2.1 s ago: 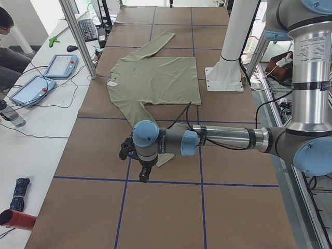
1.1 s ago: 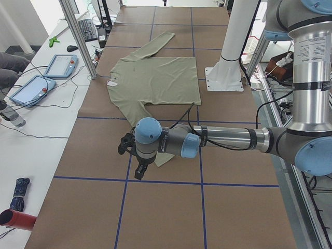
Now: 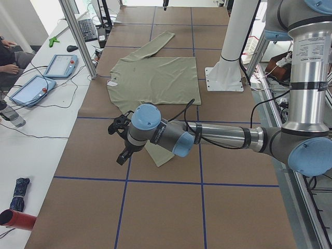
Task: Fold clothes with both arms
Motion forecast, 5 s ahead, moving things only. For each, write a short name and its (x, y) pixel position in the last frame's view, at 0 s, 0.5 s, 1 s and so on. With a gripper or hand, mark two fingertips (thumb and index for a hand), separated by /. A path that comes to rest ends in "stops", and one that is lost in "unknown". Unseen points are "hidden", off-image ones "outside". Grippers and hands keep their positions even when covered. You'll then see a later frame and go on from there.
robot's right gripper: (165, 11)/(163, 7) (166, 23)/(166, 20) (163, 30)/(163, 27) (165, 33)/(165, 30) (166, 34)/(166, 31) (166, 34)/(166, 31) (166, 34)/(166, 31) (165, 32)/(165, 32) (163, 27)/(163, 27) (156, 29)/(156, 28) (148, 40)/(148, 40)

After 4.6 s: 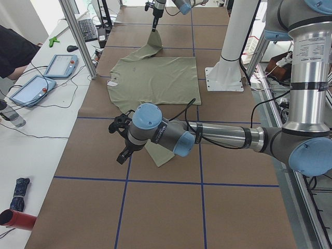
human hand on the right: outside outside outside outside outside (34, 42)/(37, 45) (35, 37)/(39, 39) (38, 30)/(41, 30) (40, 24)/(43, 22) outside outside
robot's left gripper: (123, 160)/(136, 146) (123, 161)/(136, 146) (123, 161)/(136, 147) (124, 162)/(136, 147) (123, 162)/(136, 147) (117, 154)/(130, 140) (123, 148)/(137, 135) (142, 148)/(153, 136) (154, 152)/(165, 141) (164, 154)/(173, 144) (168, 158)/(176, 149)
robot's right gripper: (153, 31)/(153, 31) (146, 45)/(146, 45) (141, 68)/(141, 68) (141, 80)/(141, 80) (140, 84)/(141, 82) (135, 81)/(139, 74) (129, 55)/(133, 48) (135, 30)/(136, 24) (148, 16)/(147, 11) (155, 13)/(154, 8) (156, 13)/(155, 8)

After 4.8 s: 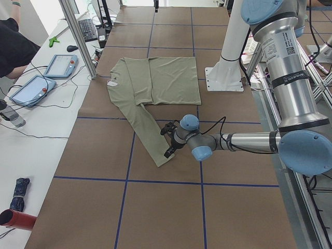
olive long-sleeve shirt: (150, 92) (150, 92) (150, 92) (151, 91) (151, 88) (151, 84) (152, 83) (153, 82) stops
green plastic clamp: (53, 41) (56, 41) (58, 41) (61, 40) (63, 40) stops
human hand on the right: outside outside outside (52, 42)/(55, 42) (55, 43)/(59, 43) (58, 45)/(62, 43) (56, 45)/(59, 44) (53, 45)/(57, 45) (51, 44)/(54, 46) (52, 43)/(56, 44) (54, 41)/(58, 43)
robot's left gripper: (167, 156)/(176, 147) (169, 158)/(176, 151) (171, 155)/(172, 154) (165, 144)/(166, 144) (137, 112)/(138, 112) (127, 76)/(127, 75) (135, 56)/(135, 56) (147, 54)/(147, 54) (152, 53)/(153, 50) (147, 56)/(152, 48) (135, 72)/(142, 64)
robot's right gripper: (156, 13)/(155, 8) (156, 13)/(155, 8) (156, 13)/(155, 8) (158, 13)/(156, 8) (160, 13)/(159, 8) (160, 13)/(159, 7) (160, 12)/(159, 7) (160, 12)/(159, 6) (159, 12)/(158, 6) (154, 15)/(152, 10) (146, 34)/(145, 29)

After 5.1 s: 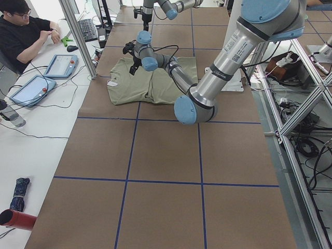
human hand on the left: (48, 32)/(51, 34) (44, 27)/(48, 29) (41, 22)/(44, 24) (39, 18)/(42, 20) (40, 18)/(43, 19) (39, 18)/(43, 19) (39, 20)/(43, 21) (43, 24)/(47, 27) (47, 28)/(50, 32) stops
human hand on the right: (54, 41)/(59, 43) (49, 33)/(51, 33) (45, 26)/(44, 23) (41, 20)/(38, 16) (41, 21)/(39, 16) (40, 21)/(37, 17) (40, 26)/(38, 23) (42, 37)/(43, 37) (44, 48)/(47, 50) (45, 49)/(50, 52) (45, 49)/(50, 52)
robot's left gripper: (134, 74)/(141, 66) (128, 86)/(137, 78) (128, 88)/(137, 80) (128, 90)/(138, 81) (129, 90)/(138, 82) (129, 90)/(138, 82) (129, 90)/(138, 81) (129, 89)/(138, 80) (129, 88)/(138, 79) (138, 88)/(145, 78) (162, 88)/(165, 76)
robot's right gripper: (145, 37)/(144, 31) (144, 59)/(144, 52) (145, 69)/(146, 63) (147, 71)/(147, 66) (147, 71)/(147, 67) (147, 69)/(147, 69) (144, 63)/(144, 63) (142, 55)/(142, 55) (142, 55)/(142, 54) (147, 58)/(147, 52) (166, 53)/(168, 49)

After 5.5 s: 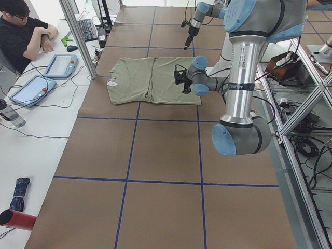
human hand on the left: (46, 30)/(50, 34) (48, 30)/(51, 34) (48, 31)/(52, 35) (48, 31)/(52, 35) (48, 31)/(52, 35) (48, 31)/(52, 35) (48, 31)/(52, 35) (50, 30)/(53, 34) (52, 29)/(57, 33) (55, 28)/(60, 33) (58, 30)/(63, 34)
human hand on the right: (44, 49)/(49, 52) (44, 49)/(50, 52) (45, 49)/(50, 52) (45, 49)/(50, 52) (45, 49)/(50, 52) (45, 49)/(50, 52) (45, 49)/(50, 52) (45, 49)/(50, 52) (45, 49)/(50, 52) (45, 49)/(50, 52) (41, 41)/(43, 42)
robot's left gripper: (183, 92)/(181, 83) (194, 101)/(191, 93) (197, 106)/(194, 98) (199, 107)/(197, 99) (199, 104)/(197, 98) (198, 100)/(198, 99) (197, 92)/(197, 91) (198, 89)/(197, 88) stops
robot's right gripper: (184, 50)/(187, 47) (187, 50)/(190, 47) (187, 50)/(190, 47) (187, 49)/(190, 47) (187, 49)/(189, 46) (187, 50)/(190, 47) (188, 53)/(192, 50) (191, 57)/(194, 54) (192, 58)/(194, 55) stops

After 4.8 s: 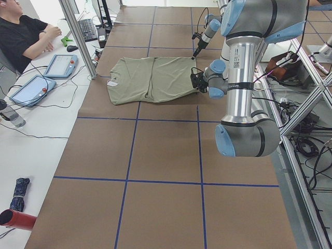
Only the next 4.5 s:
human hand on the left: (56, 28)/(61, 32) (61, 33)/(65, 37) (66, 38)/(70, 41) stops
human hand on the right: (45, 49)/(50, 51) (35, 30)/(35, 29) (26, 10)/(21, 8) (23, 11)/(19, 7) (21, 12)/(16, 7) (19, 12)/(14, 7) stops
robot's left gripper: (198, 89)/(197, 88) (198, 89)/(197, 88) (199, 86)/(199, 85) (208, 67)/(208, 66) (191, 68)/(191, 67) (159, 77)/(159, 76) (142, 85)/(142, 84) (134, 96)/(134, 96) (133, 99)/(133, 99) (134, 100)/(135, 95)
robot's right gripper: (192, 60)/(194, 57) (192, 59)/(193, 58) (190, 55)/(190, 55) (196, 37)/(196, 37) (183, 40)/(183, 40) (160, 43)/(160, 43) (144, 46)/(144, 46) (137, 53)/(137, 52) (135, 54)/(135, 54) (134, 55)/(135, 53)

